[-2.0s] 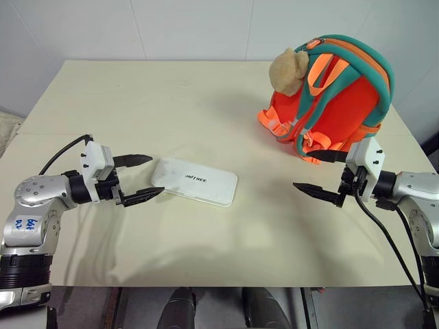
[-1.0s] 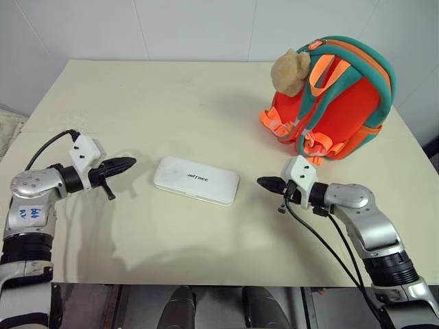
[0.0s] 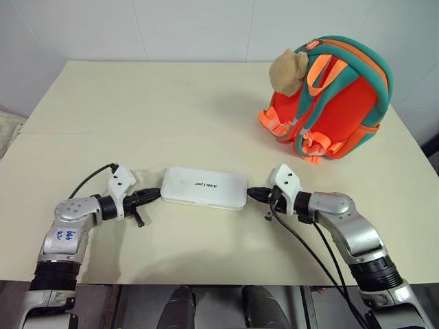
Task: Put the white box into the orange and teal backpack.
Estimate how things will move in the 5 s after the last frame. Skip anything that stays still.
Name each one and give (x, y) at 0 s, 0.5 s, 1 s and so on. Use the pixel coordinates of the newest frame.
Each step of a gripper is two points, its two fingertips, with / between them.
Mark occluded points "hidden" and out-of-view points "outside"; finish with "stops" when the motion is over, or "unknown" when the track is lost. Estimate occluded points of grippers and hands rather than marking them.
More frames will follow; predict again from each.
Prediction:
white box: (204, 188) (220, 201) (224, 202) (224, 202) (224, 202) (224, 202) (233, 202) (235, 203) (237, 204) (204, 179) (196, 176)
left gripper: (161, 190)/(161, 193) (176, 204)/(176, 206) (169, 208)/(170, 213) (158, 205)/(163, 213) (167, 197)/(177, 204) (184, 205)/(194, 204) (193, 201)/(202, 196) (194, 205)/(202, 202) (193, 211)/(200, 208) (167, 188)/(171, 185) (159, 187)/(164, 186)
right gripper: (247, 190)/(247, 192) (265, 206)/(265, 208) (276, 202)/(275, 206) (284, 203)/(280, 215) (282, 204)/(273, 224) (274, 200)/(263, 220) (274, 200)/(263, 221) (274, 200)/(262, 223) (274, 201)/(261, 223) (303, 178)/(287, 195) (315, 141)/(295, 153)

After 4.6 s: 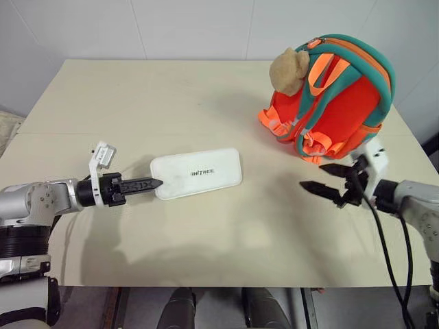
white box: (196, 173) (196, 176) (195, 179) (192, 178) (195, 176) (184, 172) (144, 157) (134, 150) (148, 143) (160, 136) (169, 135)
orange and teal backpack: (329, 99) (323, 96) (318, 92) (317, 91) (311, 89) (302, 89) (283, 115) (267, 149) (272, 148) stops
tan plush zipper charm: (288, 72) (282, 65) (275, 59) (273, 60) (269, 56) (257, 59) (238, 104) (243, 153) (261, 155) (252, 151) (245, 150)
left gripper: (159, 185)/(163, 182) (159, 187)/(164, 186) (158, 189)/(165, 191) (156, 191)/(163, 192) (159, 189)/(165, 191) (148, 186)/(154, 187) (106, 176)/(111, 175) (87, 170)/(94, 172) (91, 158)/(101, 165) (105, 151)/(115, 162) (114, 149)/(124, 163)
right gripper: (318, 167)/(299, 182) (314, 135)/(294, 145) (310, 104)/(288, 108) (300, 106)/(282, 108) (271, 97)/(255, 94) (265, 99)/(257, 94) (261, 135)/(254, 136) (273, 172)/(267, 180) stops

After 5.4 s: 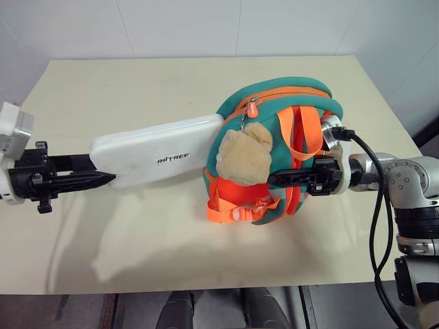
white box: (163, 151) (190, 143) (235, 154) hidden hidden hidden hidden hidden hidden hidden hidden
orange and teal backpack: (270, 149) (270, 153) (269, 152) (272, 152) (269, 152) (269, 152) (269, 152) (268, 152) (261, 153) (266, 152) (271, 152)
tan plush zipper charm: (244, 155) (252, 165) (247, 162) (246, 158) (241, 159) (240, 159) (241, 155) (235, 149) (175, 154) (188, 181) (187, 185)
left gripper: (108, 160)/(117, 176) (132, 134)/(138, 154) (202, 123)/(206, 143) (224, 134)/(225, 154) (193, 122)/(194, 155) (204, 133)/(199, 172) (232, 138)/(234, 178) (229, 135)/(234, 164) (169, 145)/(172, 162) (186, 175)/(188, 186) (183, 173)/(189, 196)
right gripper: (270, 173)/(265, 179) (265, 175)/(260, 181) (263, 175)/(257, 182) (262, 175)/(257, 181) (259, 176)/(254, 181) (259, 176)/(253, 182) (257, 176)/(252, 181) (256, 176)/(251, 180) (255, 176)/(250, 181) (256, 176)/(251, 180) (268, 172)/(255, 181)

